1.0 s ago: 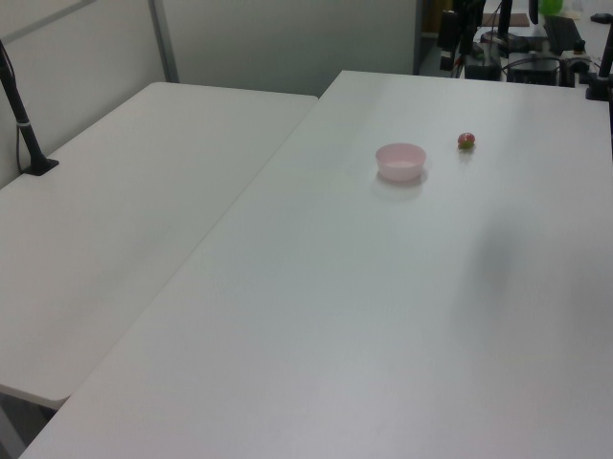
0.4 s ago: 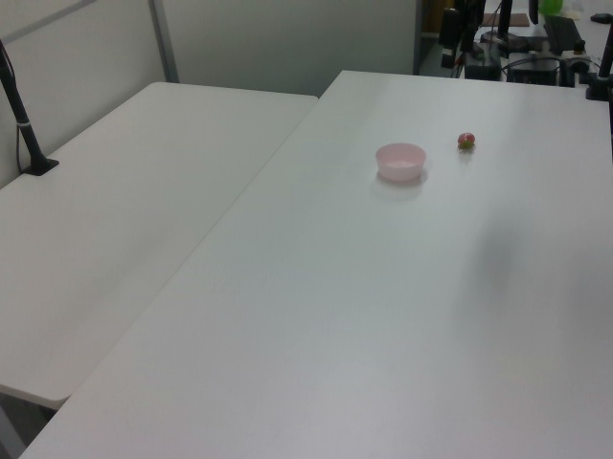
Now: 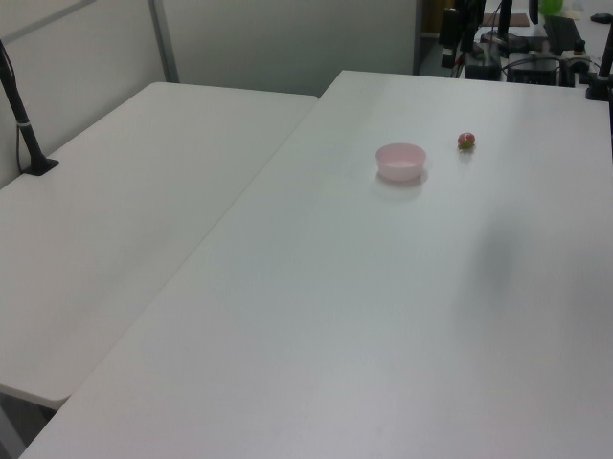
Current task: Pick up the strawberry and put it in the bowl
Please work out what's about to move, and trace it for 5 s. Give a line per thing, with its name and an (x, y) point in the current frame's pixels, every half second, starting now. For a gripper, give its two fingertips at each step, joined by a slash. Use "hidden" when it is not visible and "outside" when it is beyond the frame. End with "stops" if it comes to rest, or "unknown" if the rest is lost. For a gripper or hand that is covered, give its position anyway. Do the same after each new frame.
red strawberry: (466, 141) (466, 141) (466, 141) (466, 141) (466, 141) (468, 141) (463, 142) (453, 131) (425, 116) (407, 130) (403, 148)
gripper: (466, 52)/(449, 67) (476, 46)/(459, 61) (509, 68)/(486, 83) (517, 94)/(484, 101) (501, 128)/(466, 128) (488, 143)/(457, 140) (469, 147)/(454, 146) (459, 138)/(445, 137) (428, 119)/(414, 116) (406, 138)/(392, 136) (408, 151)/(392, 149)

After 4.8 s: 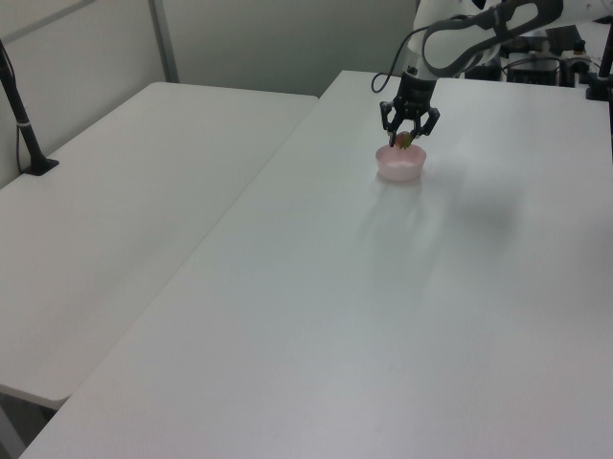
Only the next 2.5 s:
red strawberry: (403, 141) (403, 162) stops
gripper: (406, 148)/(393, 146) (415, 150)/(385, 147) (425, 112)/(388, 109) (438, 66)/(398, 65) (454, 45)/(419, 51) (463, 49)/(442, 65)

